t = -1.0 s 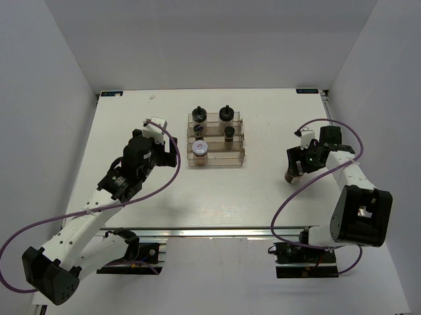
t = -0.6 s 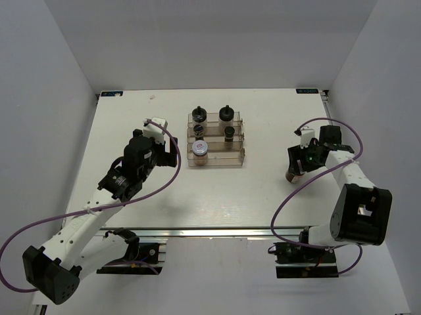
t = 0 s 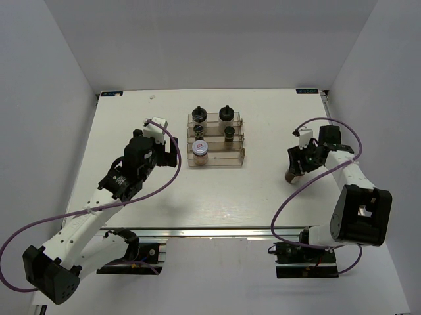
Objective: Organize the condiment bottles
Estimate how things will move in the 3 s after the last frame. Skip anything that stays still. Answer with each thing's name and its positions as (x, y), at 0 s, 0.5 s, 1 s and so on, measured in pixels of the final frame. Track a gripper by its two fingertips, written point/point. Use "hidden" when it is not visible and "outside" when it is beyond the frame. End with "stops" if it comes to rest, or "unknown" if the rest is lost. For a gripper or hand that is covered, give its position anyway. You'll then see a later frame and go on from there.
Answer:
brown spice jar: (293, 174) (258, 163) (231, 154) (220, 149) (221, 148) (222, 151) (222, 154)
robot's right gripper: (290, 171)/(302, 166) (258, 167)/(268, 157) (221, 153)/(229, 142) (215, 146)/(224, 136) (216, 147)/(225, 137) (217, 153)/(226, 144) (216, 154)/(228, 141)

